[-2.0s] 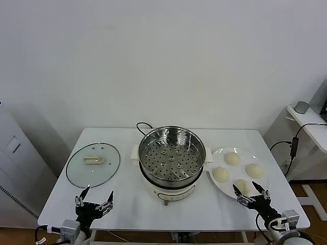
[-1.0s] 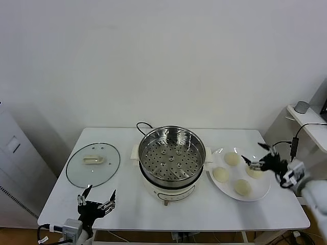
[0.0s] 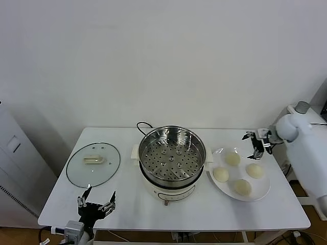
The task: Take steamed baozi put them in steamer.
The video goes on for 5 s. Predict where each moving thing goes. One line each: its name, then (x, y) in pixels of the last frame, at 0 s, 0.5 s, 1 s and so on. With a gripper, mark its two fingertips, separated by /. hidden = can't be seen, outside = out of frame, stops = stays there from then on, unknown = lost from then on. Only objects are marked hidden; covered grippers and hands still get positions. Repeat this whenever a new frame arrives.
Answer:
white baozi: (232, 159) (232, 159) (232, 159) (232, 159) (231, 152) (231, 145) (216, 134) (190, 127) (177, 129) (173, 137) (170, 142)
robot's left gripper: (92, 189)/(114, 193) (92, 190)/(114, 193) (92, 190)/(115, 193) (93, 190)/(115, 194) (95, 190)/(117, 194) (96, 186)/(118, 190) (94, 182)/(116, 186) stops
robot's right gripper: (242, 143)/(246, 160) (233, 148)/(237, 164) (232, 151)/(237, 166) (233, 152)/(237, 167) (233, 154)/(236, 164) (234, 143)/(236, 151) (207, 117)/(211, 127) (180, 120)/(189, 128) (169, 133)/(179, 138) (166, 139)/(176, 143) (164, 138)/(180, 145)

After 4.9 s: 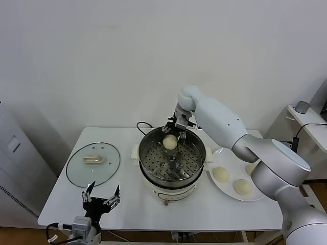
white baozi: (221, 174) (221, 174) (221, 174) (221, 174) (221, 174) (221, 174) (221, 174) (218, 168) (212, 154) (205, 140) (186, 139)
robot's left gripper: (95, 184)/(118, 186) (95, 184)/(117, 187) (92, 184)/(115, 187) (89, 185)/(112, 188) (91, 188)/(114, 190) (92, 189)/(115, 192) (93, 190)/(115, 193) (93, 190)/(116, 193) (96, 189)/(118, 192) (93, 188)/(116, 191) (94, 184)/(117, 187)
robot's right gripper: (164, 139)/(179, 145) (168, 127)/(186, 135) (198, 110)/(210, 127) (229, 135)/(234, 153) (229, 157)/(233, 175) (221, 164)/(226, 181) (219, 167)/(224, 184) (220, 170)/(223, 181) (226, 158)/(229, 168) (211, 133)/(213, 143) (184, 137)/(185, 147)

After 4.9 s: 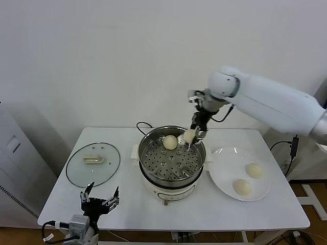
white baozi: (191, 136) (166, 148) (155, 158) (154, 159) stops
white baozi: (243, 187) (243, 187) (243, 187) (243, 187) (243, 187) (243, 187) (243, 187) (243, 187) (242, 186) (242, 186) (243, 175)
robot's left gripper: (94, 184)/(117, 188) (96, 183)/(119, 186) (97, 182)/(120, 185) (100, 182)/(122, 186) (99, 182)/(121, 185) (94, 188)/(116, 189) (92, 191)/(115, 193) (93, 194)/(116, 195) (93, 195)/(115, 196) (93, 195)/(116, 196) (96, 192)/(118, 193)
robot's right gripper: (189, 135)/(191, 146) (167, 147)/(168, 157) (157, 155)/(157, 166) (157, 148)/(158, 165) (195, 127)/(198, 145) (236, 142)/(241, 160) (244, 167)/(251, 185) (240, 176)/(246, 194) (240, 178)/(245, 196) (241, 181)/(245, 195) (244, 175)/(247, 184)

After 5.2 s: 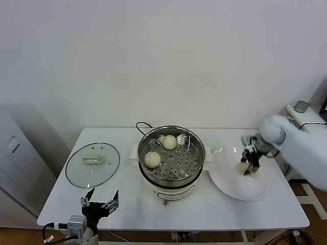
white baozi: (244, 168) (212, 131) (189, 143) (174, 162) (172, 166) (171, 170) stops
robot's left gripper: (95, 190)/(117, 192) (89, 186)/(112, 187) (89, 183)/(112, 184) (90, 182)/(114, 184) (92, 182)/(115, 184) (92, 183)/(115, 185) (94, 182)/(116, 184) (96, 188)/(119, 190) (96, 191)/(118, 193) stops
robot's right gripper: (241, 160)/(244, 170) (207, 130)/(211, 139) (184, 145)/(195, 151) (169, 167)/(181, 167) (165, 177)/(177, 176) (165, 161)/(186, 162) (204, 128)/(219, 143) (248, 139)/(255, 157) (255, 153)/(261, 170) (256, 160)/(260, 177) (254, 163)/(259, 179)

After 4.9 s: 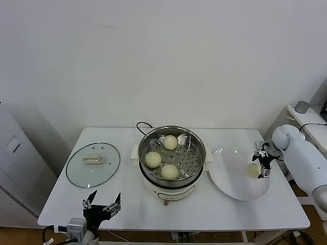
white baozi: (254, 170) (254, 170) (255, 170) (243, 147) (205, 137) (191, 143) (187, 153) (188, 154) stops
robot's left gripper: (97, 193)/(119, 194) (97, 193)/(119, 195) (97, 192)/(120, 194) (94, 189)/(117, 191) (92, 185)/(115, 187) (94, 184)/(117, 186) (95, 184)/(118, 185) (94, 183)/(117, 185) (88, 181)/(112, 182) (84, 173)/(108, 174) (78, 163)/(101, 165)
robot's right gripper: (255, 162)/(259, 179) (255, 164)/(259, 180) (256, 166)/(258, 176) (242, 141)/(243, 152) (204, 130)/(206, 141) (189, 141)/(191, 151) (189, 149)/(191, 160) (188, 144)/(191, 160) (185, 120)/(184, 137) (197, 88)/(186, 103) (234, 110)/(218, 113)

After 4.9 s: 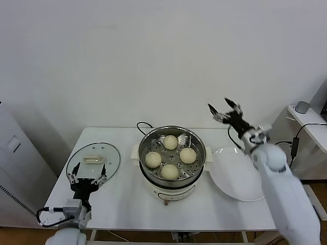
glass lid with cream handle: (93, 165) (93, 165) (93, 165) (93, 165) (93, 165) (93, 165) (93, 165) (94, 164) (92, 164) (83, 163) (91, 155)
robot's left gripper: (80, 165)/(104, 166) (67, 154)/(83, 164) (78, 148)/(81, 161) (86, 150)/(88, 162) (87, 147)/(89, 160) (87, 144)/(89, 156) (87, 141)/(89, 154) (89, 146)/(91, 154) (90, 149)/(90, 150) (76, 147)/(76, 148) (81, 138)/(81, 139)
robot's right gripper: (228, 101)/(213, 106) (246, 133)/(230, 133) (252, 146)/(236, 143) (251, 150)/(234, 148) (251, 152)/(235, 150) (253, 154)/(236, 152) stops

